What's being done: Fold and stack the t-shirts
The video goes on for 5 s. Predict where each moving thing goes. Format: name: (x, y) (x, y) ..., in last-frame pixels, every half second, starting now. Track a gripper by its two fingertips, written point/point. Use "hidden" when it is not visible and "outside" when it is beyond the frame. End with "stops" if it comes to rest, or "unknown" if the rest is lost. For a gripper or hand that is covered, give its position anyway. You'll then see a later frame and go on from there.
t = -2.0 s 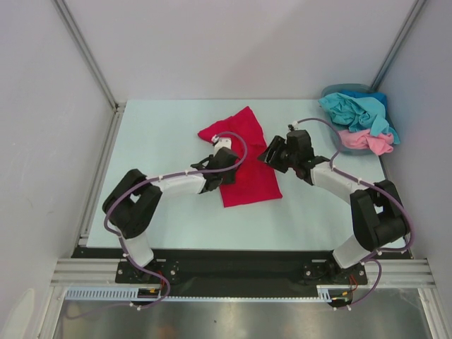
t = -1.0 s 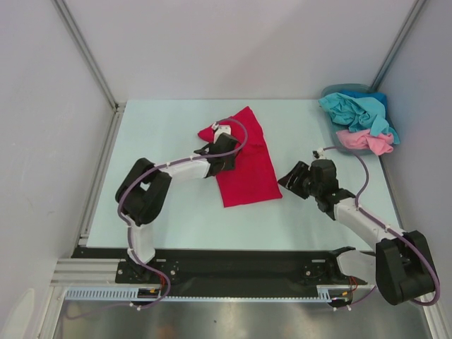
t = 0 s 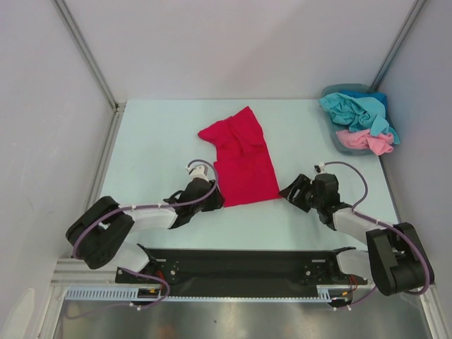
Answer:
red t-shirt: (244, 158) (244, 158) (243, 158) (241, 159) (237, 161) (234, 166) (230, 171) (229, 163) (228, 156) (229, 153) (229, 151)
robot's left gripper: (214, 200)/(224, 199) (224, 201)/(233, 199) (227, 201)/(235, 200) (225, 203)/(225, 203) (222, 206)/(222, 206) (205, 207)/(205, 207) (203, 214)/(203, 214) (205, 197)/(205, 197) (202, 175)/(202, 175) (203, 141)/(203, 141) (203, 132)/(203, 132)
robot's right gripper: (280, 193)/(290, 199) (276, 188)/(285, 195) (272, 193)/(275, 195) (269, 198)/(269, 198) (259, 203)/(259, 203) (263, 202)/(263, 202) (263, 211)/(263, 211) (260, 190)/(260, 190) (260, 167)/(260, 167) (257, 134)/(257, 134) (248, 127)/(248, 127)

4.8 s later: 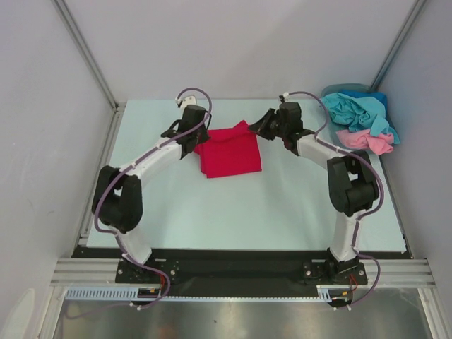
robot's left gripper: (202, 134)/(202, 134) (204, 131)/(204, 131) (196, 128)/(202, 126) (190, 133)/(197, 131) (199, 170)/(206, 168) (204, 172)/(210, 170) (201, 180)/(207, 178) (205, 182)/(212, 180) (199, 182)/(206, 181) (208, 169)/(215, 167) (194, 158)/(200, 156)
robot's right gripper: (250, 129)/(250, 129) (244, 126)/(248, 128) (243, 124)/(250, 128) (244, 120)/(251, 123) (264, 159)/(271, 164) (266, 165)/(274, 169) (266, 165)/(274, 171) (262, 158)/(271, 166) (268, 153)/(284, 159) (263, 157)/(280, 163) (261, 147)/(277, 153)

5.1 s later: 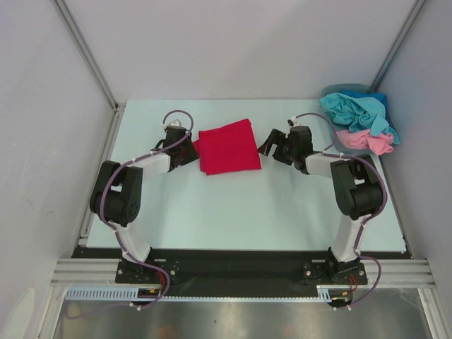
red t-shirt: (229, 148) (229, 148) (229, 148) (229, 148) (229, 148) (229, 148) (229, 148) (229, 148) (229, 148) (229, 148) (210, 145)
robot's left gripper: (192, 158)/(198, 155) (198, 157)/(203, 155) (197, 158)/(202, 155) (191, 159)/(196, 156) (204, 160)/(210, 156) (202, 160)/(209, 155) (197, 162)/(205, 158) (207, 157)/(214, 154) (209, 156)/(216, 153) (209, 157)/(209, 157) (198, 144)/(198, 144)
robot's right gripper: (259, 150)/(275, 156) (257, 147)/(271, 154) (255, 148)/(269, 154) (253, 147)/(267, 154) (253, 147)/(267, 154) (253, 147)/(266, 154) (253, 147)/(266, 154) (253, 147)/(266, 154) (237, 144)/(249, 150) (244, 150)/(244, 150) (229, 148)/(229, 148)

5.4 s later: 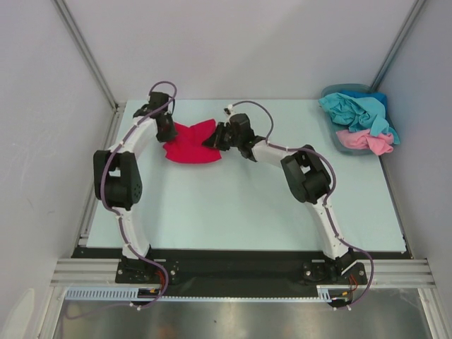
red t-shirt: (193, 143) (175, 155) (169, 159) (163, 163) (157, 166) (150, 169) (143, 171) stops
robot's left gripper: (172, 140)/(172, 140) (151, 155)/(151, 155) (139, 165)/(139, 165) (134, 168)/(134, 168) (131, 163)/(131, 163) (114, 170)/(119, 168) (112, 167)/(120, 162) (158, 154)/(166, 151) (185, 171)/(192, 168) (187, 177)/(194, 174) (178, 181)/(184, 179)
robot's right gripper: (205, 145)/(205, 145) (189, 155)/(189, 155) (180, 164)/(180, 164) (174, 168)/(174, 168) (170, 167)/(170, 167) (163, 170)/(174, 174) (169, 171)/(181, 174) (197, 163)/(210, 167) (212, 160)/(224, 166) (222, 154)/(233, 160) (226, 150)/(237, 156)

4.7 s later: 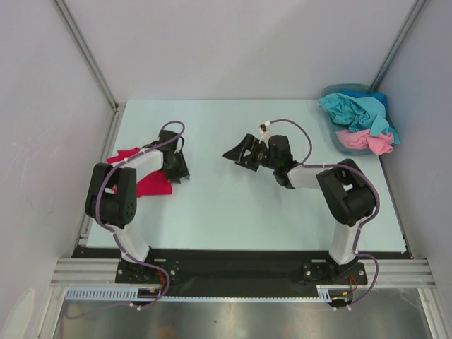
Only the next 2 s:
robot's left gripper: (180, 181)/(187, 178) (176, 181)/(181, 178) (165, 186)/(171, 183) (156, 188)/(162, 185) (179, 169)/(186, 167)
robot's right gripper: (225, 155)/(236, 161) (227, 147)/(237, 153) (227, 145)/(237, 151) (230, 143)/(241, 148) (242, 142)/(259, 147)

